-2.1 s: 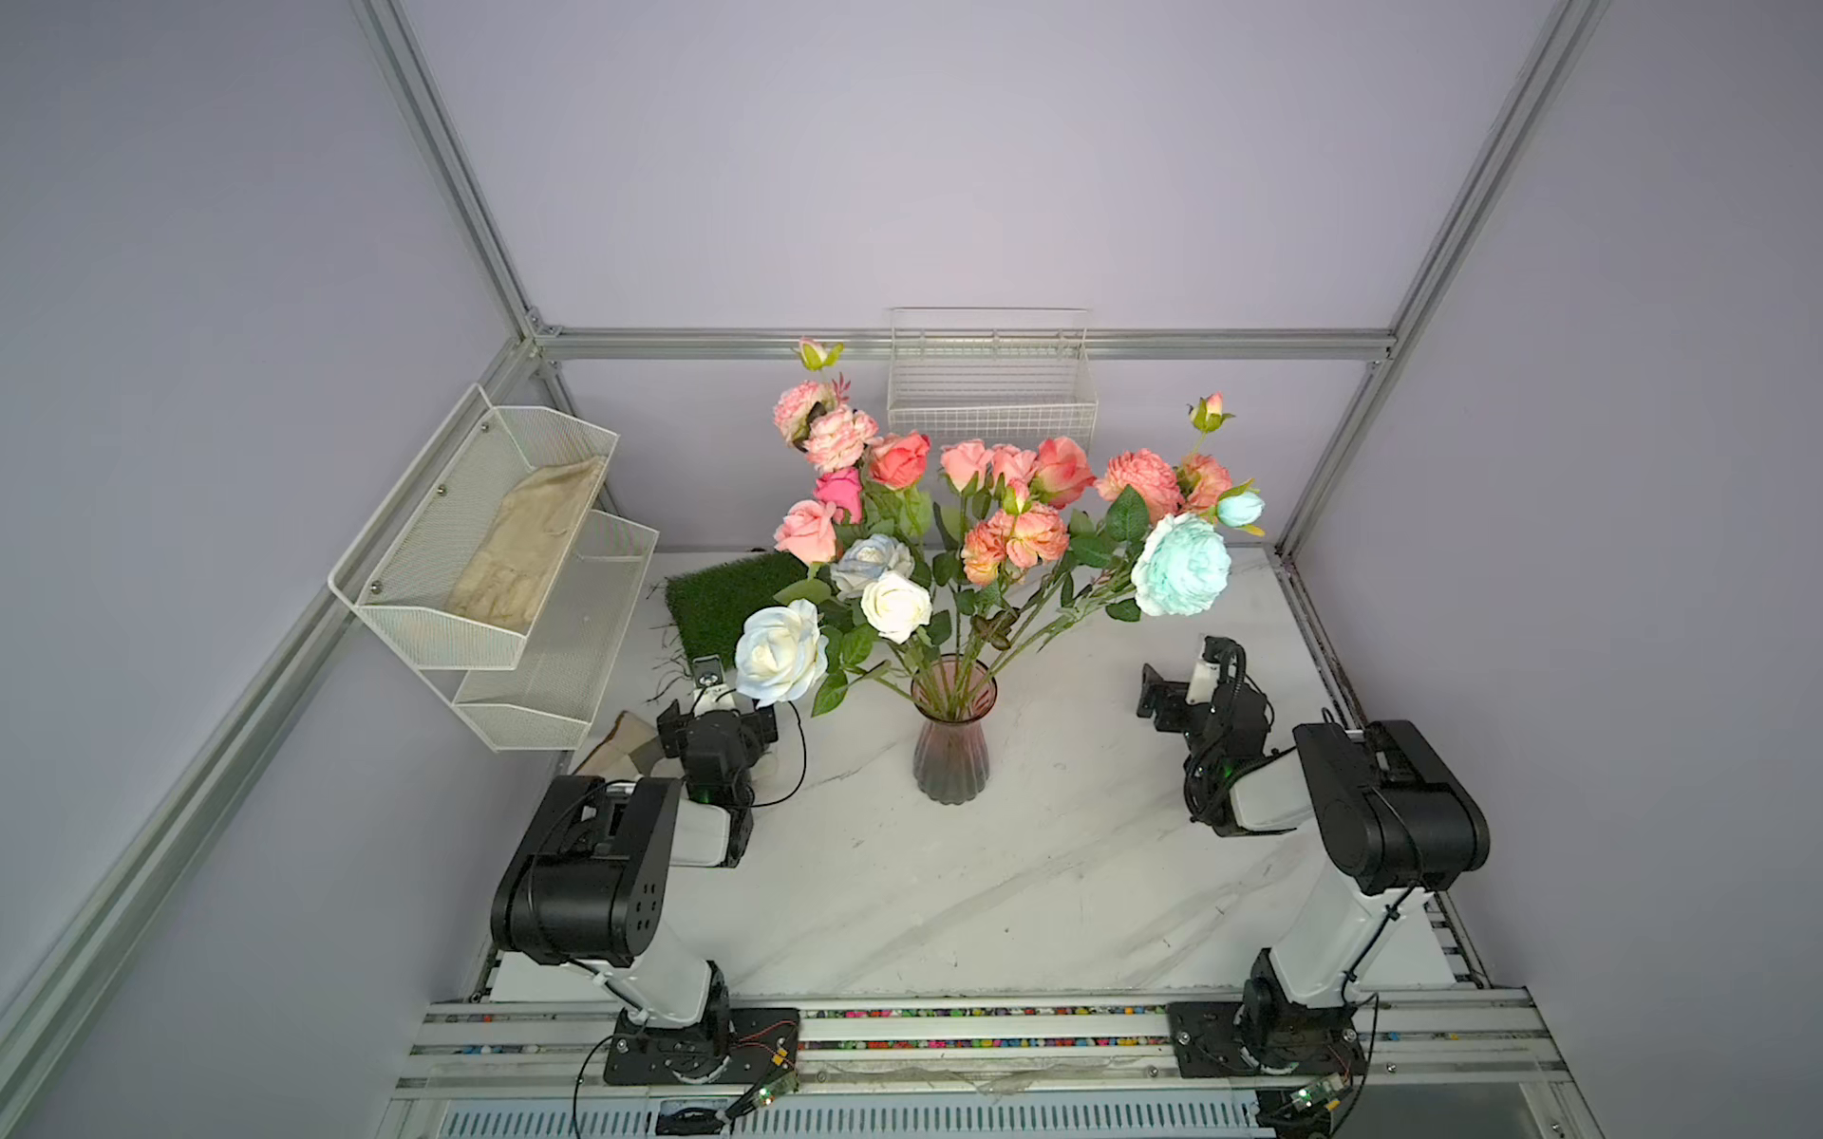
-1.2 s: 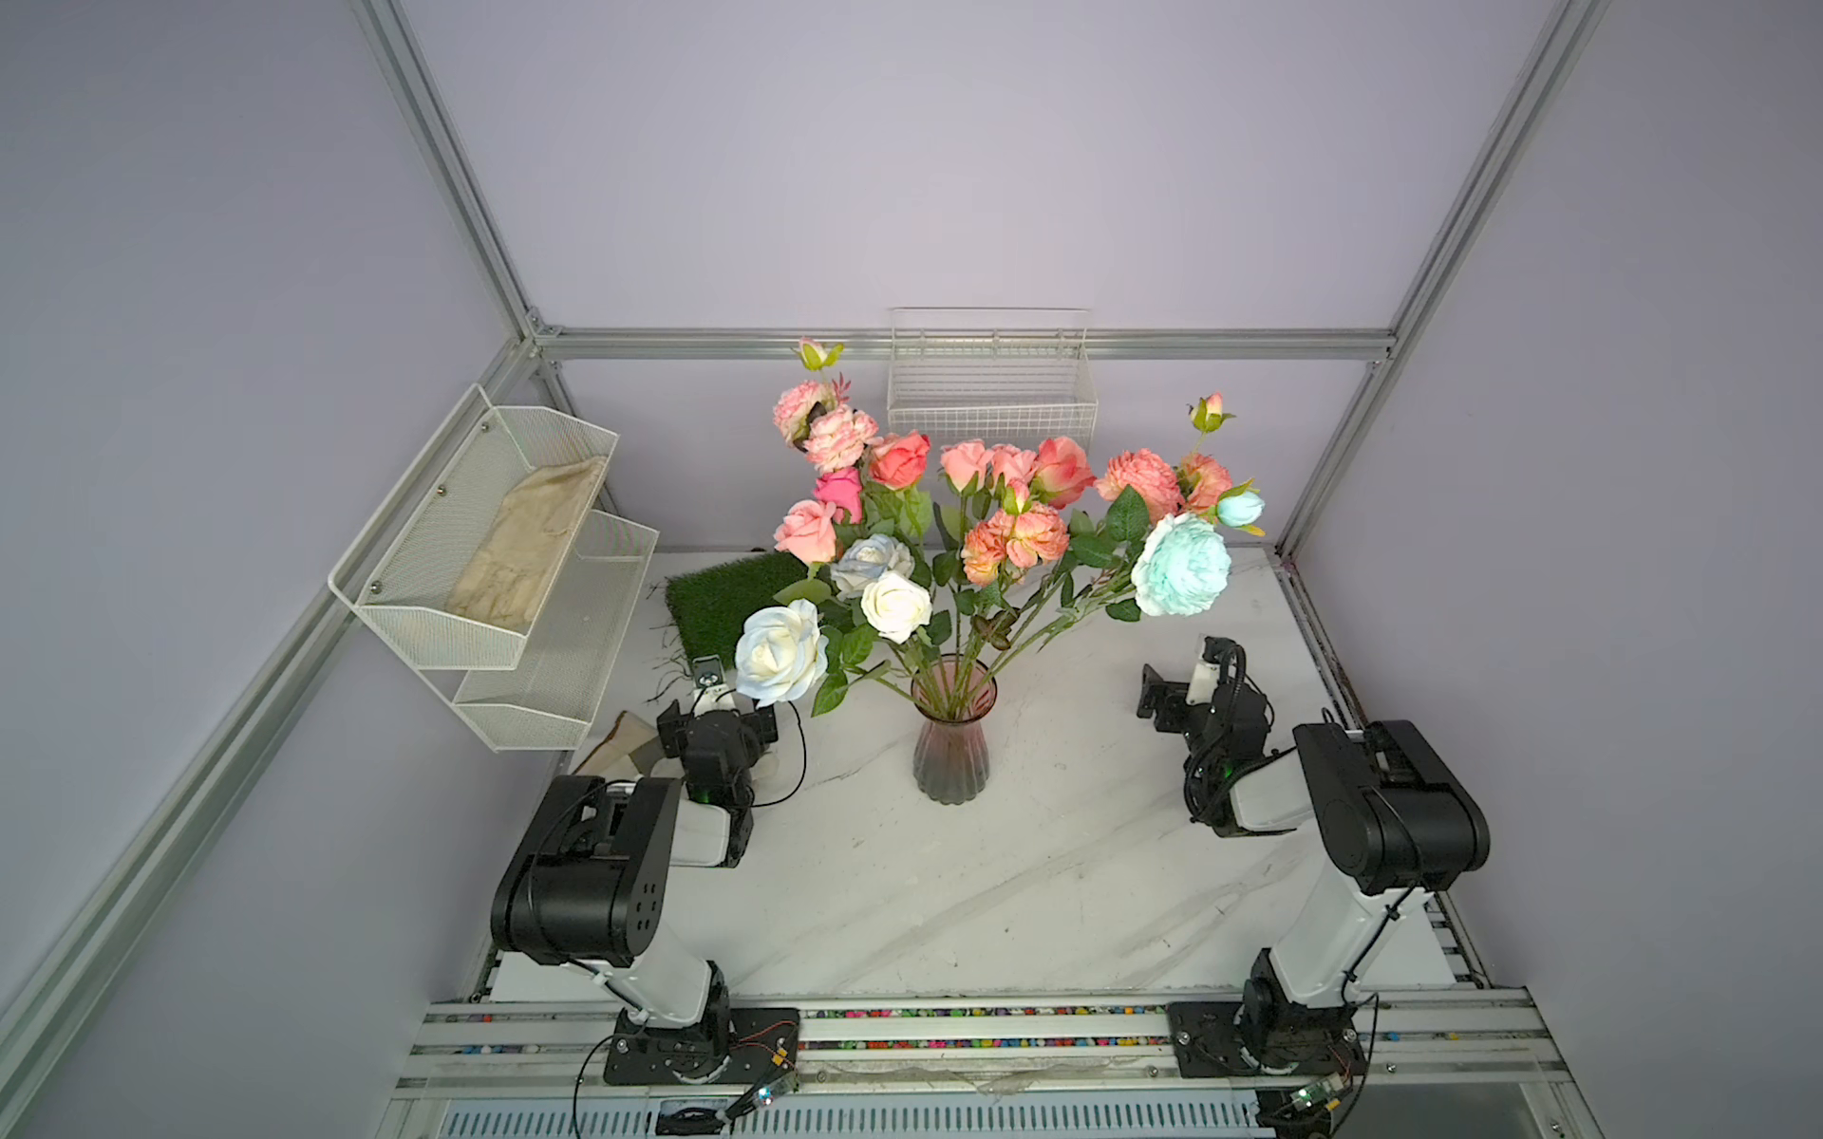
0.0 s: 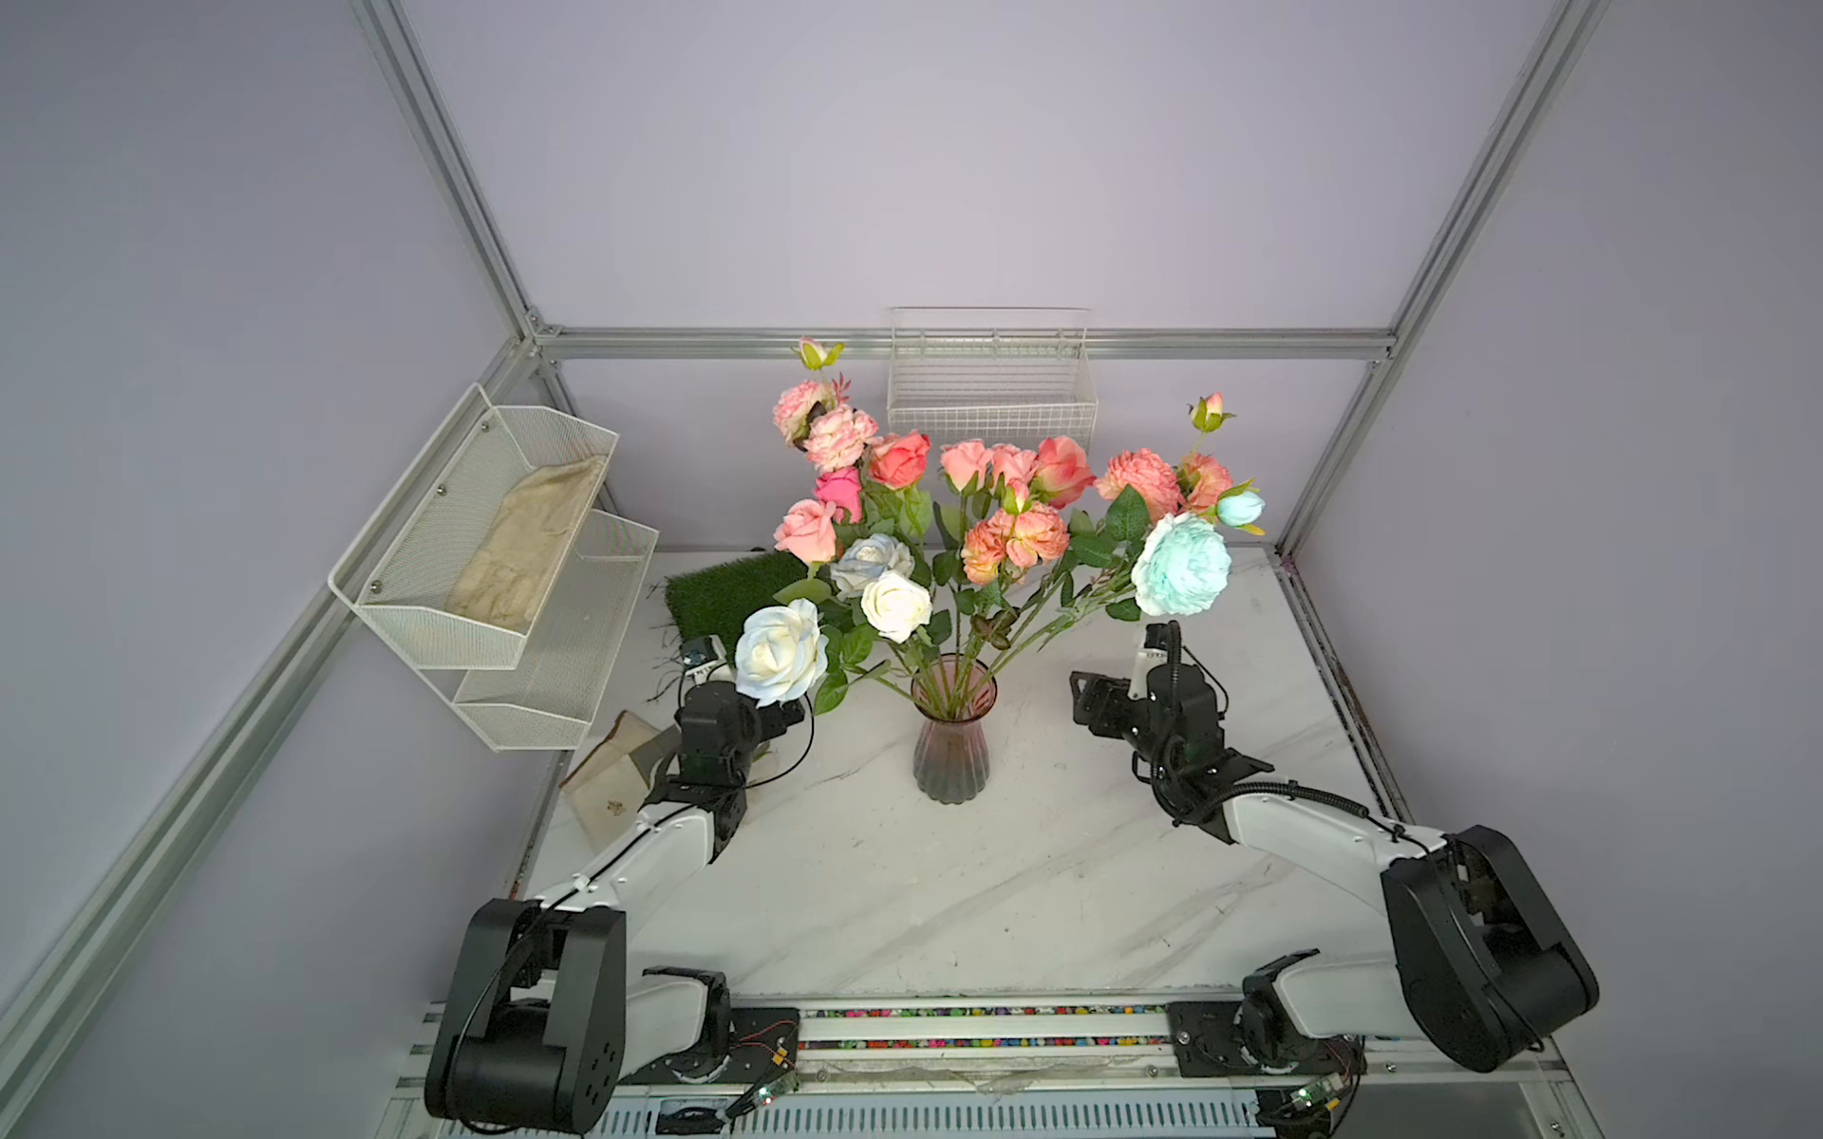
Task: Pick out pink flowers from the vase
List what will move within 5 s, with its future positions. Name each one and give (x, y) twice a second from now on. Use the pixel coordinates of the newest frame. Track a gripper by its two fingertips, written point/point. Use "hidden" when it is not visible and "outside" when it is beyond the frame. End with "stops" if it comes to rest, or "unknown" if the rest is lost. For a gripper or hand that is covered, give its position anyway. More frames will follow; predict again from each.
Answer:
coral pink peony spray: (1125, 524) (1125, 524) (1125, 524) (1128, 527) (1121, 520) (1124, 526) (1082, 495) (1107, 507) stops
light blue peony spray: (1157, 572) (1157, 572) (1154, 572) (1142, 567) (1132, 560) (1074, 547) (1065, 532) (1043, 577) (1081, 631) (1086, 659) (1090, 678)
robot's left gripper: (720, 694)/(785, 671) (812, 729)/(872, 711) (840, 724)/(898, 706) (848, 725)/(906, 708) (852, 724)/(910, 708) stops
robot's right gripper: (1074, 675)/(1120, 683) (1023, 660)/(1060, 664) (1002, 647)/(1036, 645) (1016, 651)/(1051, 648) (1008, 693)/(1038, 682) (967, 699)/(988, 684) (969, 681)/(993, 666) (968, 710)/(996, 686) (1023, 735)/(1059, 713) (1051, 732)/(1093, 716) (1010, 679)/(1047, 672)

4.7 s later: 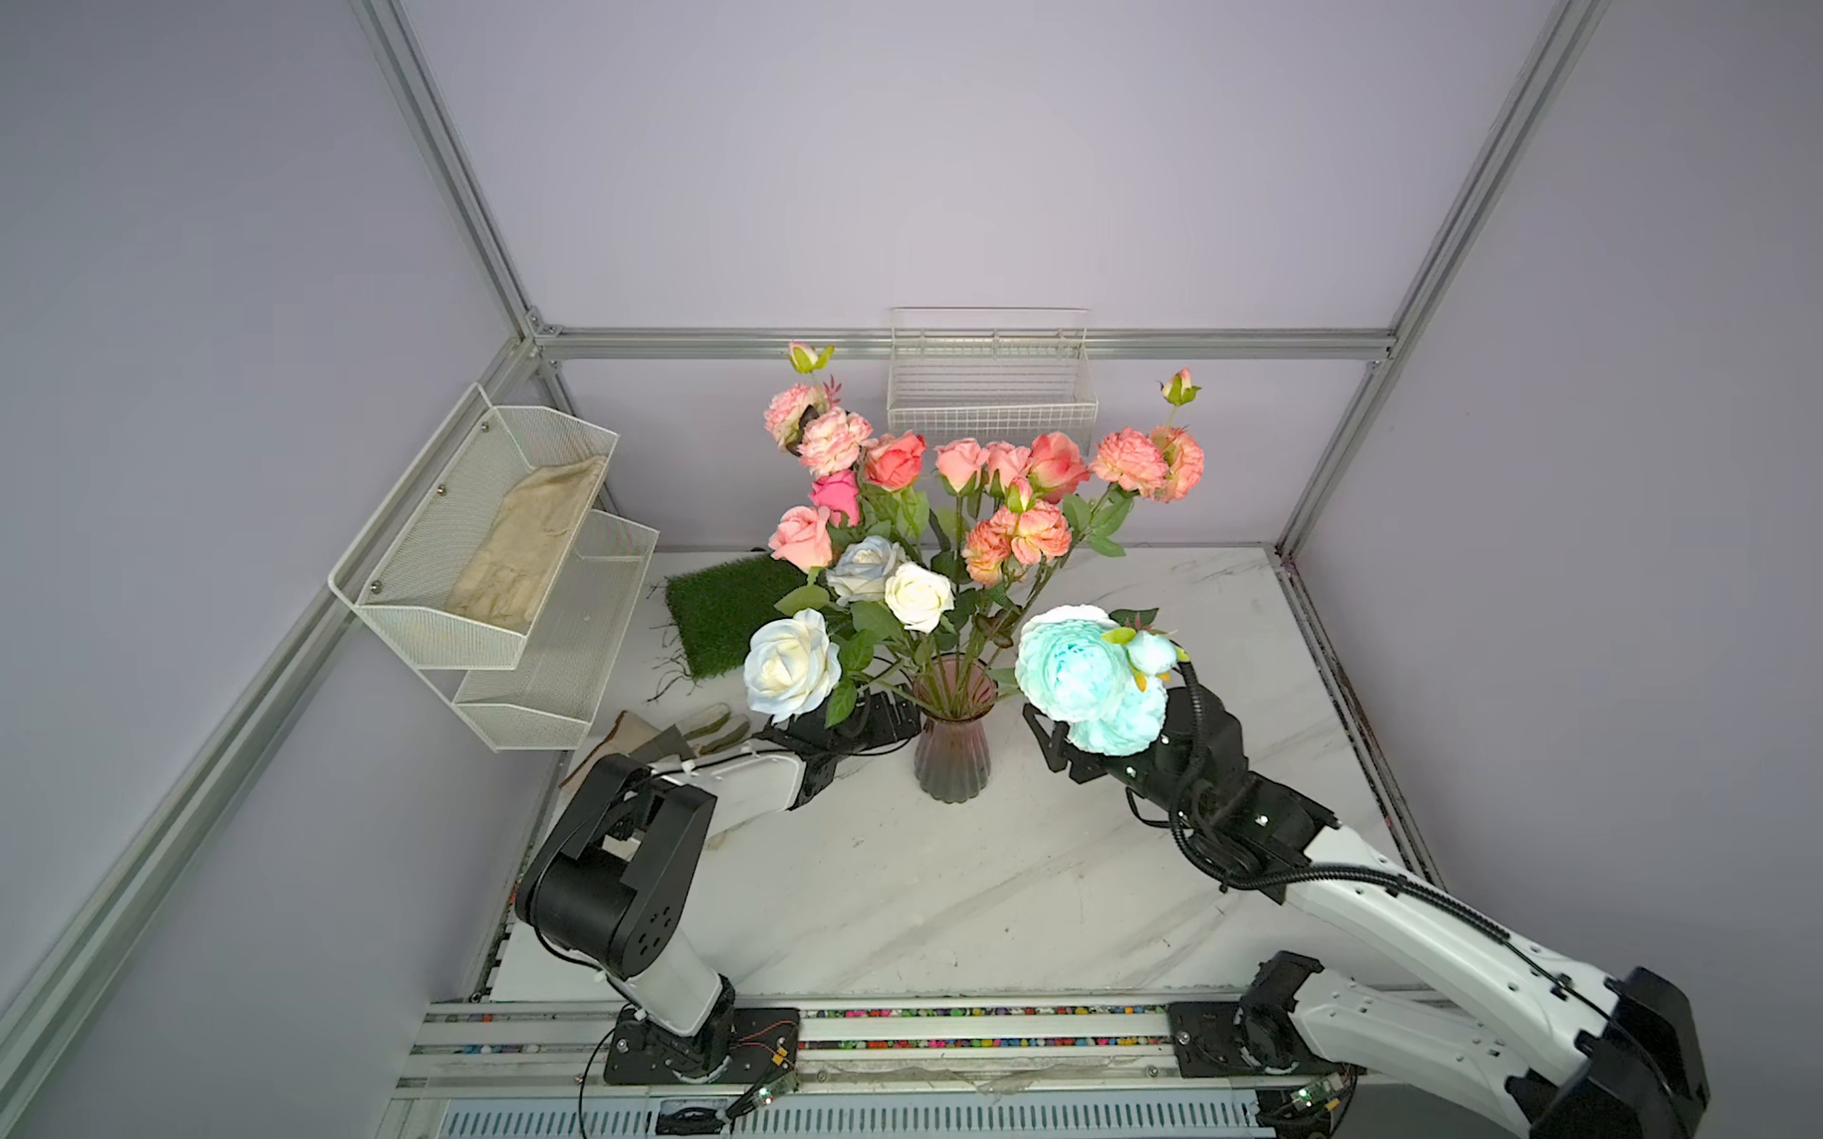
coral pink peony spray: (1114, 507) (1111, 507) (1109, 505) (1087, 487) (1089, 480) (1085, 481) (1075, 481) (1077, 483) (1084, 484) (1110, 481) (1171, 458)
light pink rose: (960, 515) (960, 515) (960, 515) (956, 515) (956, 515) (957, 515) (961, 515) (971, 515) (980, 514) (995, 516) (998, 517)
reddish pink rose: (903, 515) (903, 515) (903, 515) (903, 515) (901, 515) (902, 515) (914, 515) (934, 513) (948, 508) (962, 507) (963, 505)
pale pink peony spray: (837, 470) (837, 470) (837, 470) (836, 470) (831, 472) (832, 471) (853, 463) (885, 452) (902, 445) stops
robot's left gripper: (863, 716)/(920, 701) (865, 716)/(922, 701) (864, 721)/(922, 707) (847, 710)/(909, 704) (853, 746)/(914, 749) (904, 724)/(963, 747) (924, 697)/(986, 724) (932, 695)/(989, 719) (951, 698)/(979, 711) stops
robot's right gripper: (1026, 708)/(1068, 697) (1003, 656)/(1039, 650) (987, 649)/(1016, 643) (983, 637)/(990, 635) (980, 631)/(984, 630) (976, 634)/(980, 633) (971, 642)/(974, 641) (970, 646)/(973, 645) (973, 646)/(976, 646) (991, 650)/(994, 649) (1029, 636)/(1033, 635)

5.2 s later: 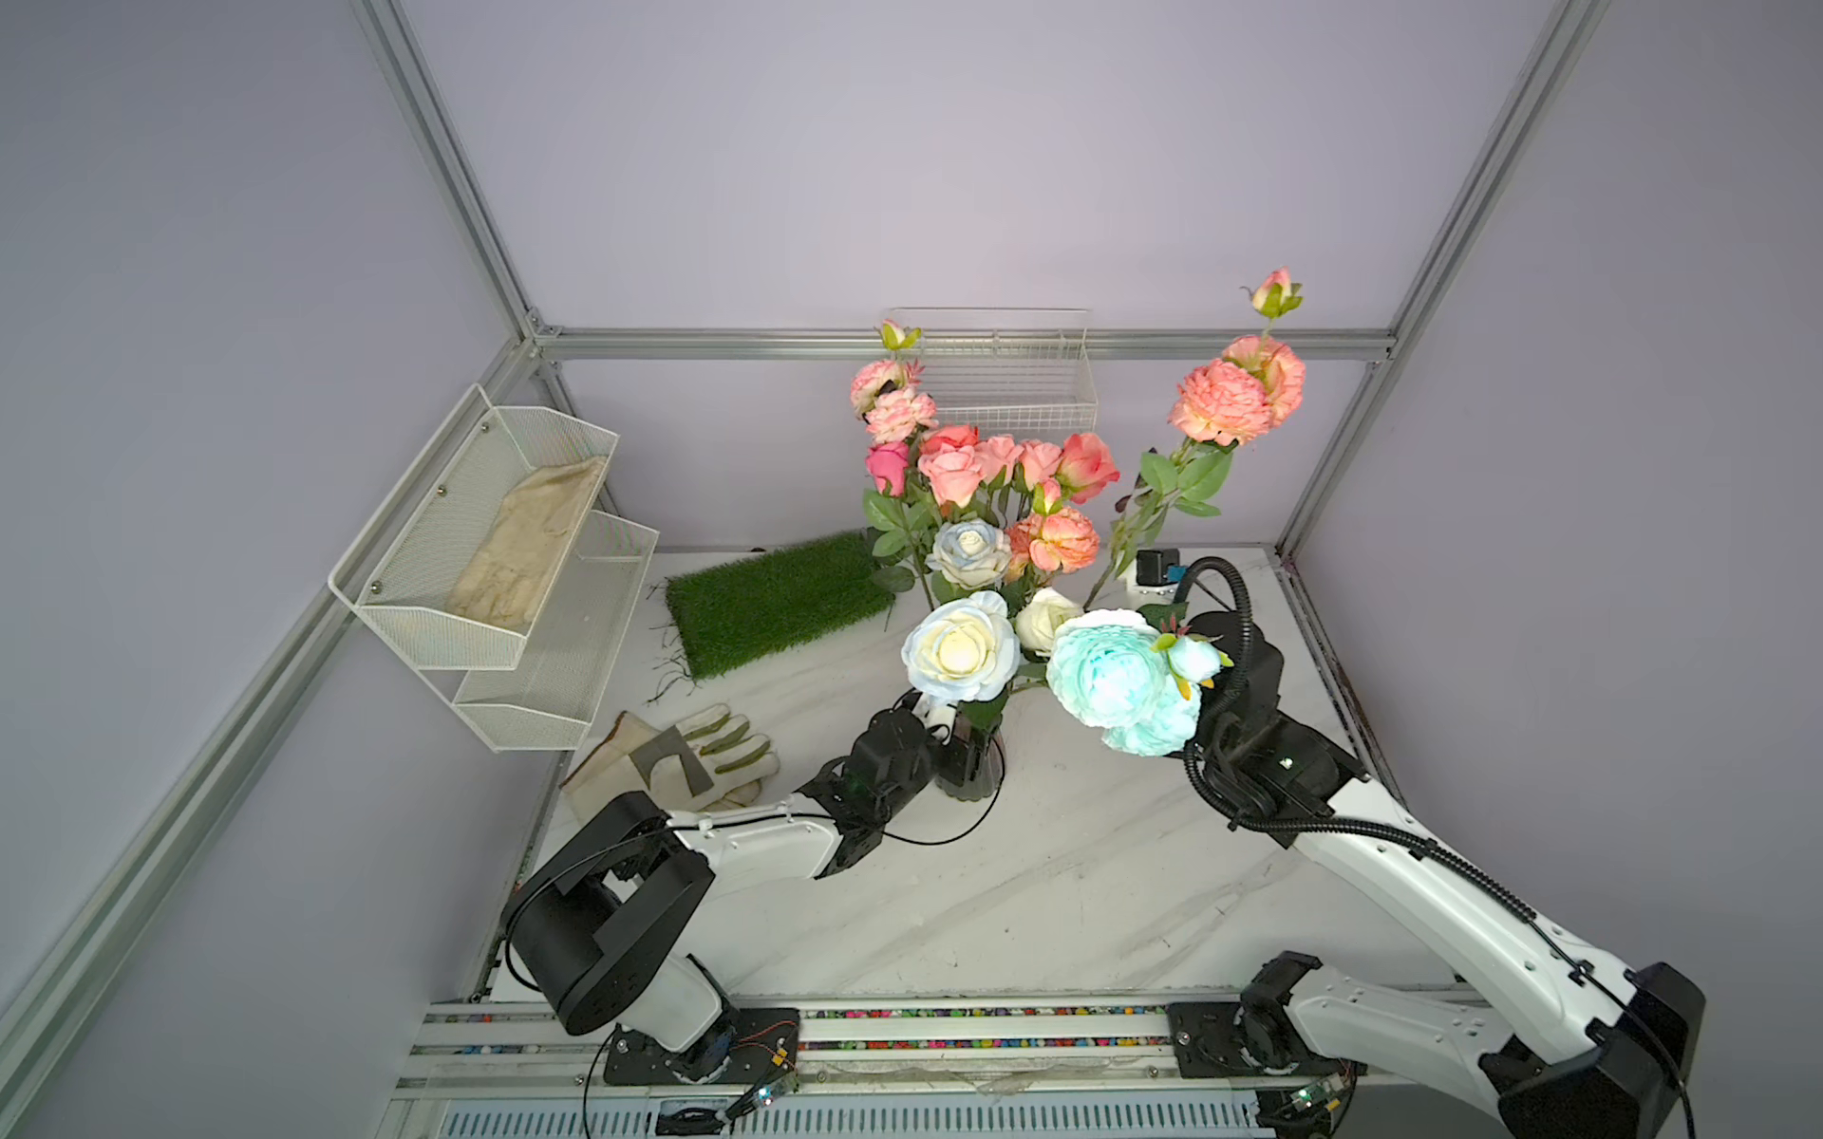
coral pink peony spray: (1202, 444) (1461, 373) (1314, 438) (1144, 600) (1134, 655) stops
large coral rose: (1062, 518) (1045, 510) (1054, 516) (1066, 529) (1090, 543) (1097, 543) (1099, 533) (1160, 506) (1220, 470) (1352, 432) (1234, 551)
orange-pink peony spray: (1043, 567) (1028, 555) (1036, 565) (1042, 580) (1056, 599) (1059, 613) (1057, 635) (1060, 647) (1038, 632) (1043, 605) (1066, 635)
light pink rose: (1025, 518) (1011, 513) (1017, 516) (1029, 525) (1053, 538) (1059, 538) (1057, 530) (1086, 519) (1073, 531) stops
light pink rose: (994, 515) (980, 510) (986, 513) (997, 522) (1019, 534) (1025, 535) stops
pale pink peony spray: (903, 447) (886, 444) (891, 445) (904, 448) (933, 450) stops
light blue peony spray: (1120, 681) (1097, 646) (1100, 698) (1081, 714) (1066, 741) (1062, 749) (1066, 755) (1053, 752) (1050, 746) (1047, 749) (1034, 753)
robot's right gripper: (1055, 614)/(1059, 613) (1197, 549)/(1203, 550) (1166, 610)/(1171, 611) (1095, 696)/(1110, 700) (1066, 665)/(1085, 667) (997, 683)/(1009, 679) (987, 663)/(991, 661) (1027, 645)/(1031, 644) (1062, 619)/(1066, 618) (1194, 540)/(1200, 541) (1136, 629)/(1141, 631)

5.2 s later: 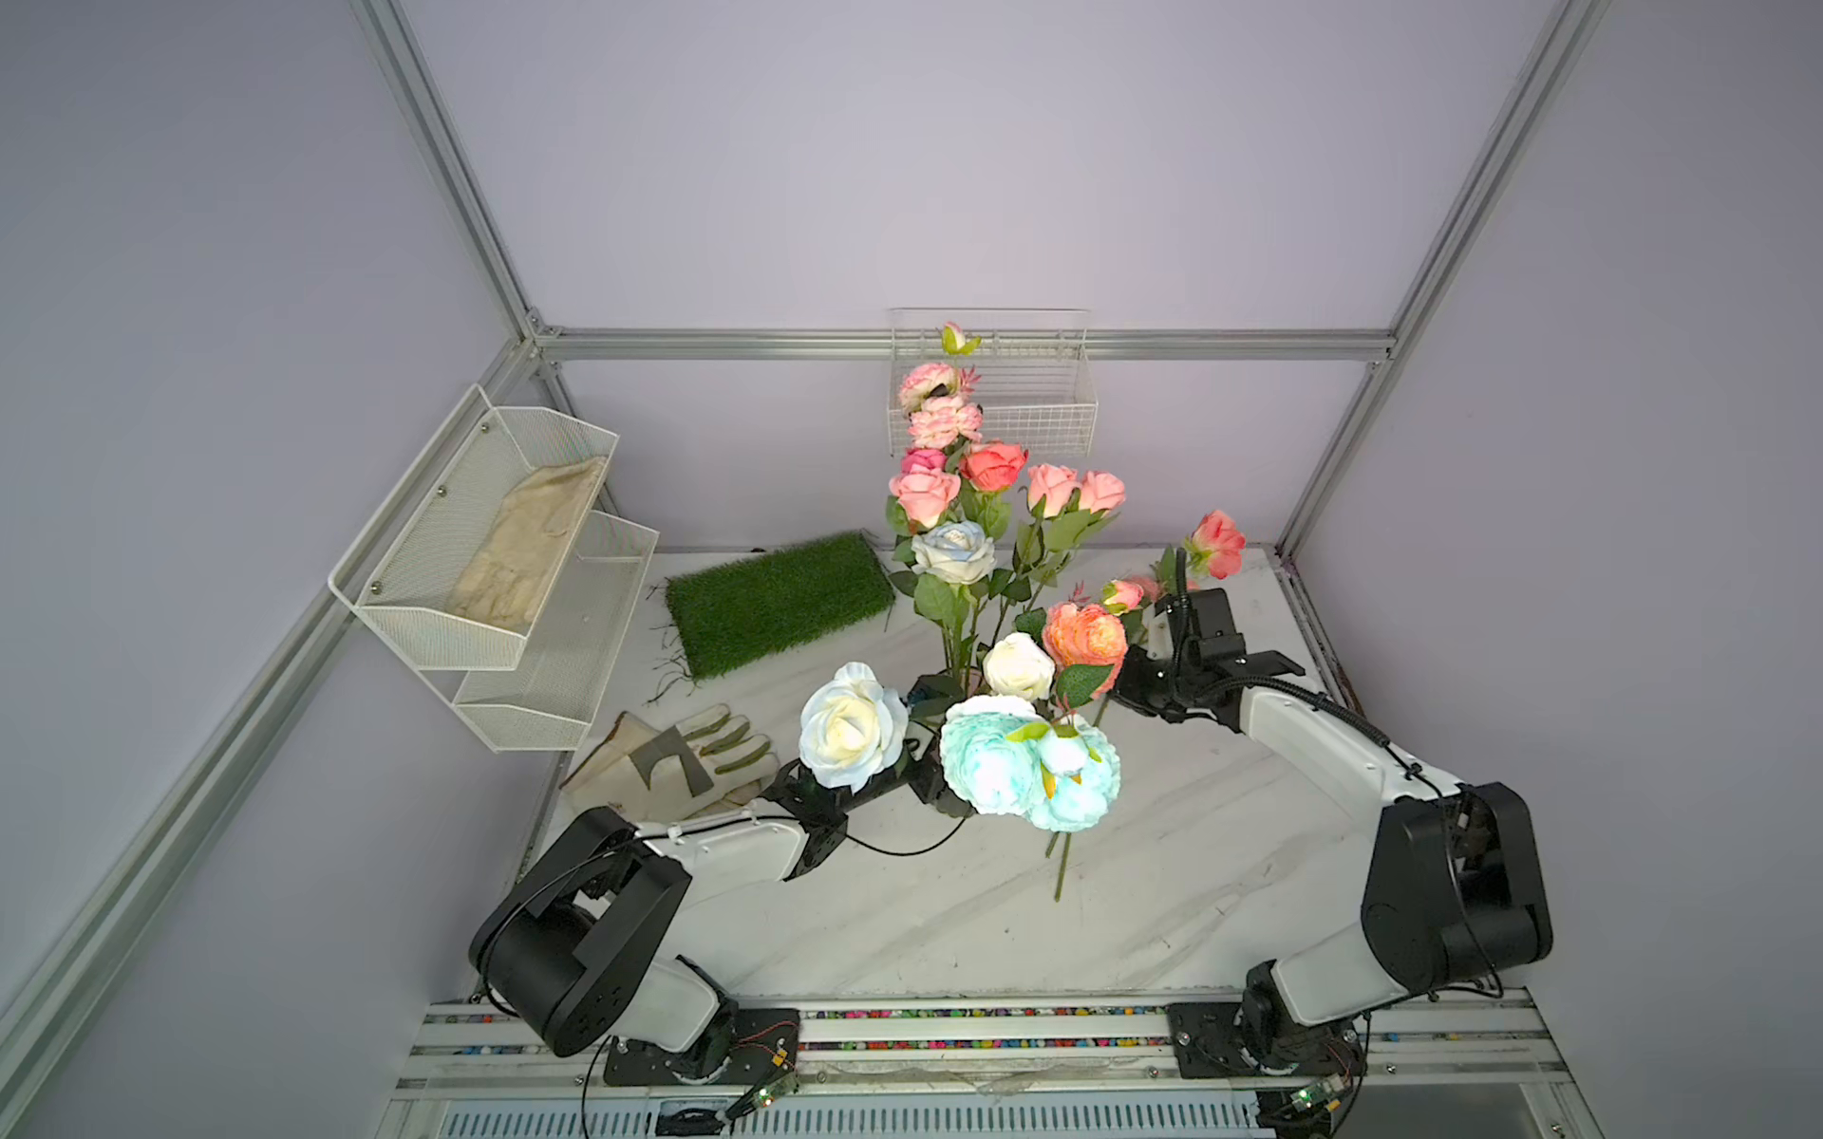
large coral rose: (1179, 607) (1148, 651) stops
orange-pink peony spray: (1077, 649) (1073, 649) (1062, 654) (1042, 638) (1110, 578) (1235, 573) (1272, 654) (1171, 663) (1195, 644) (1189, 675) (1185, 681)
light blue peony spray: (1028, 755) (1023, 753) (1023, 749) (1013, 749) (1016, 751) (1020, 752) (1020, 752) (1020, 752) (1021, 747) (1008, 739) (991, 735)
robot's right gripper: (1105, 683)/(1109, 685) (1074, 674)/(1090, 679) (1006, 720)/(1020, 712) (983, 710)/(996, 700) (1009, 670)/(1010, 669) (1171, 574)/(1174, 574) (1209, 641)/(1212, 642) (1186, 604)/(1189, 605) (1150, 639)/(1153, 640) (1145, 711)/(1148, 711) (1069, 658)/(1091, 658)

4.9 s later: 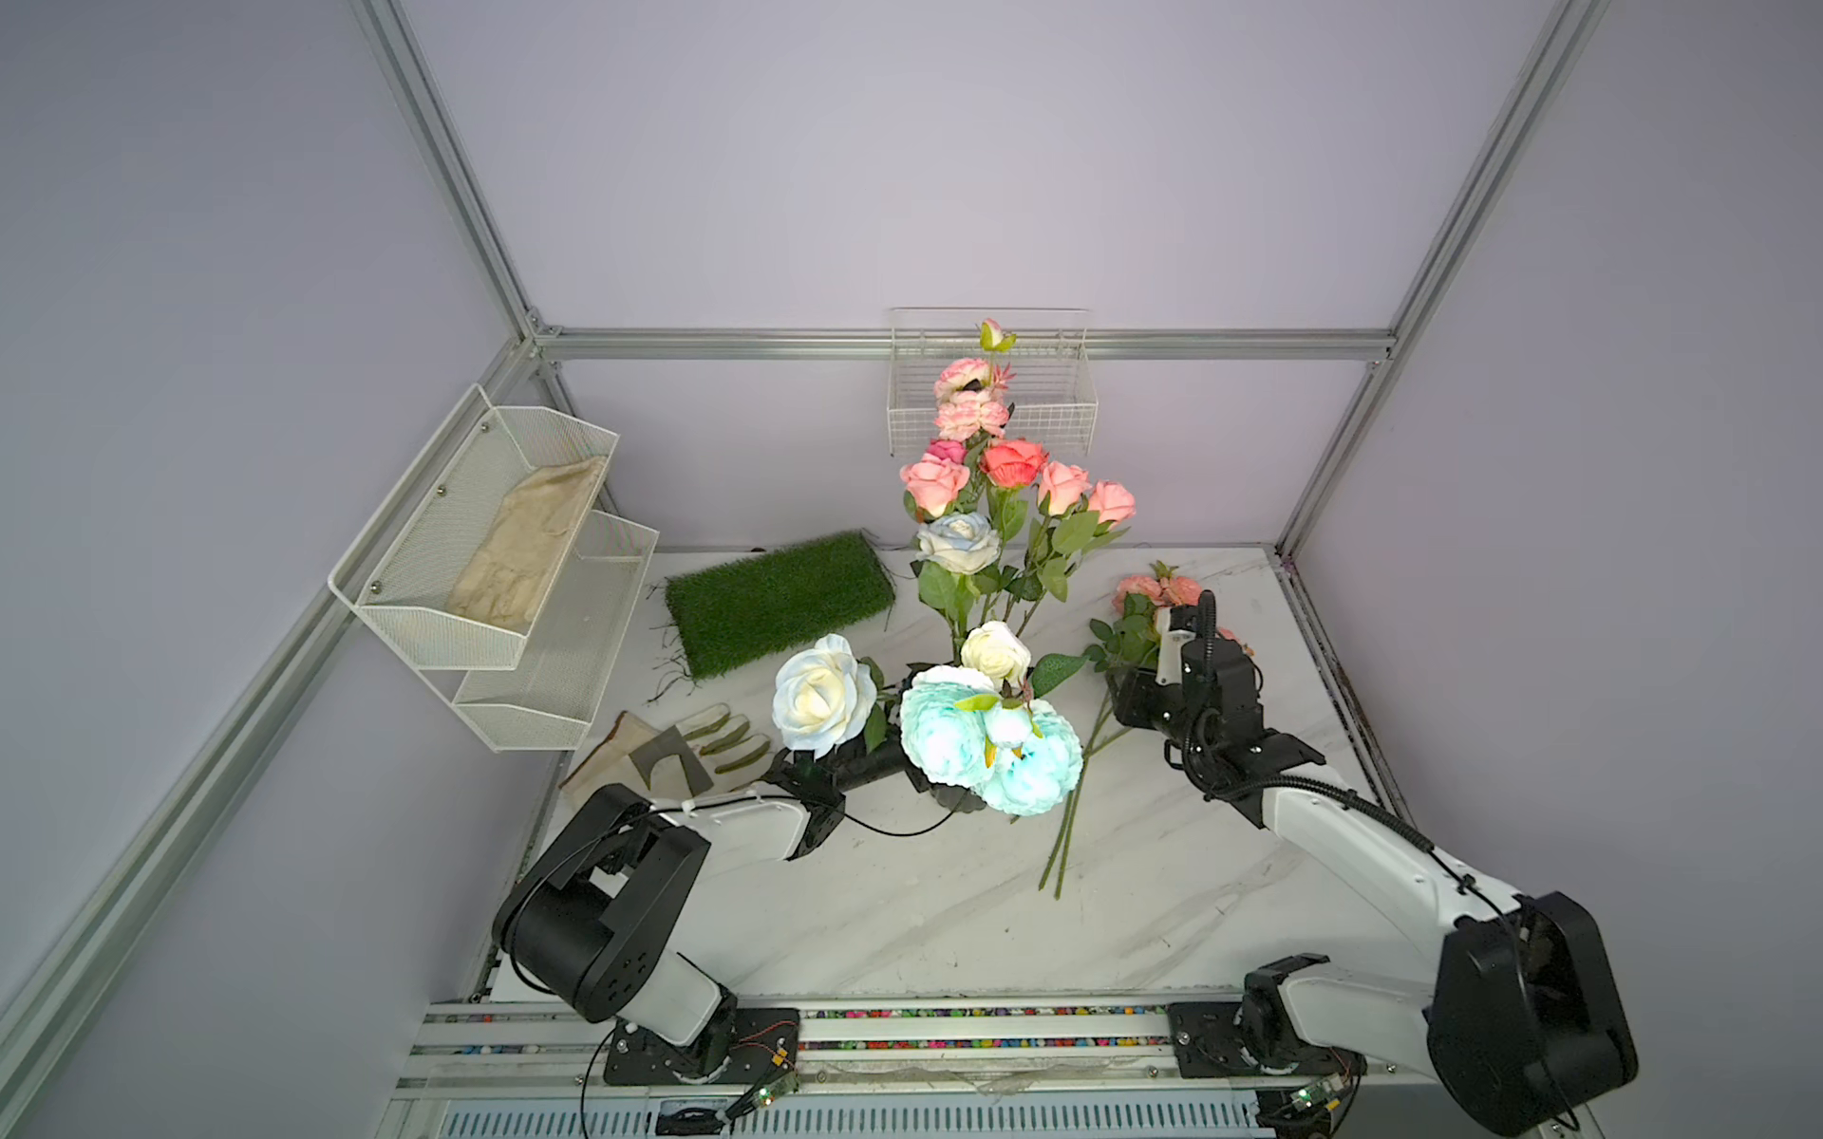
light pink rose: (1080, 547) (1078, 545) (1076, 535) (1138, 515) (1329, 500) (1231, 603) (1172, 669) stops
light pink rose: (1048, 541) (1048, 541) (1049, 542) (1052, 544) (1054, 544) (1054, 544) (1055, 544) (1055, 545) (1055, 535) (1197, 497) (1293, 509)
robot's right gripper: (1106, 673)/(1129, 677) (1016, 631)/(1034, 628) (1016, 608)/(1022, 607) (1064, 587)/(1068, 587) (1290, 563)/(1295, 566) (1183, 655)/(1186, 657) (1154, 684)/(1171, 698) (1015, 646)/(1030, 644) (984, 637)/(986, 637) (1059, 593)/(1062, 593) (1233, 598)/(1237, 600)

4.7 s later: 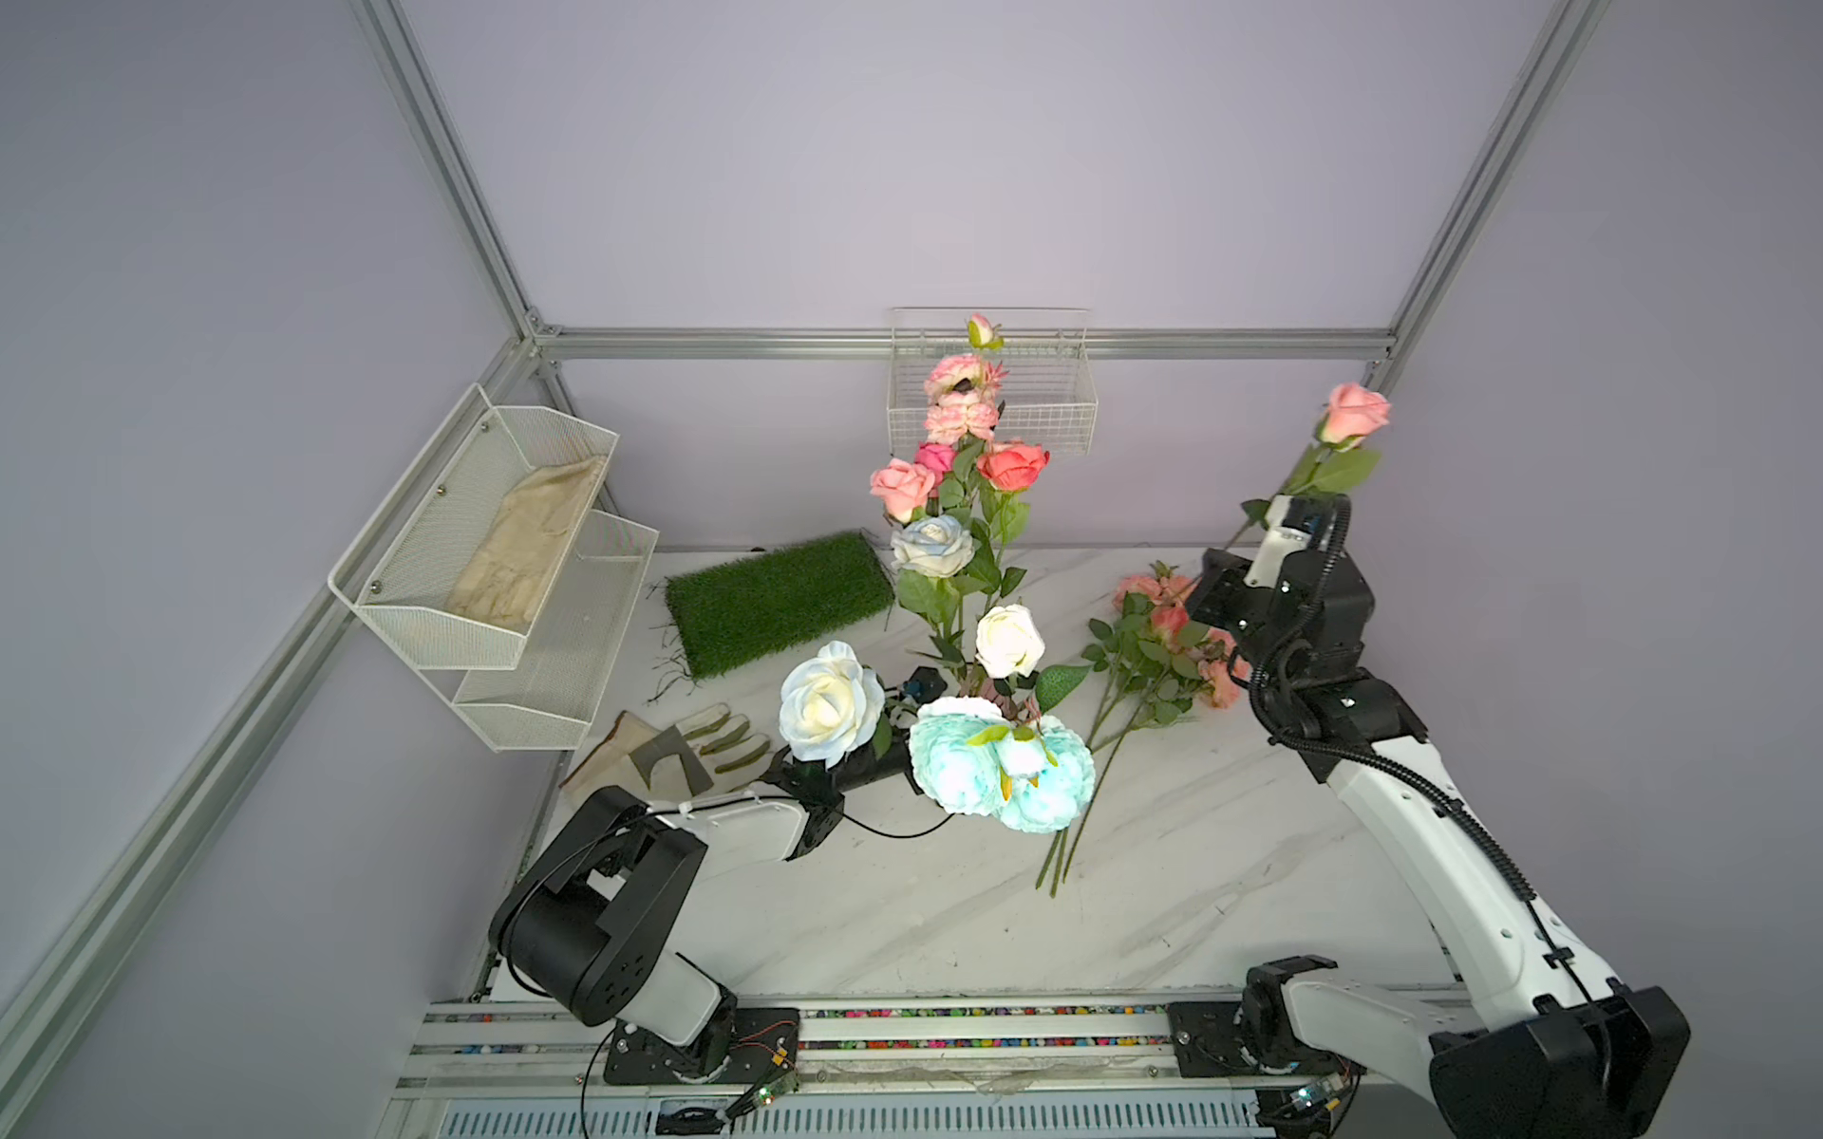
light pink rose: (1322, 464) (1274, 539) (1172, 648) stops
reddish pink rose: (1003, 521) (1005, 521) (1006, 521) (1017, 528) (1024, 521) (1086, 498) (1261, 494) (1212, 598) (1175, 634) stops
pale pink peony spray: (966, 444) (971, 447) (971, 447) (987, 454) (988, 454) (994, 453) (1023, 457) (1029, 459) (1042, 464) (1046, 469) (1032, 464)
light blue peony spray: (1003, 757) (1003, 757) (1000, 757) (984, 771) (984, 769) (1000, 768) (1038, 782) (1034, 783) (1017, 794) (1002, 799) (998, 790)
robot's right gripper: (1205, 554)/(1209, 556) (1190, 618)/(1194, 620) (1138, 678)/(1154, 690) (1027, 646)/(1038, 644) (980, 648)/(986, 645) (1014, 617)/(1017, 616) (1230, 590)/(1235, 593) (1155, 676)/(1164, 683) (1075, 639)/(1087, 641) (995, 638)/(1004, 634) (983, 634)/(986, 633)

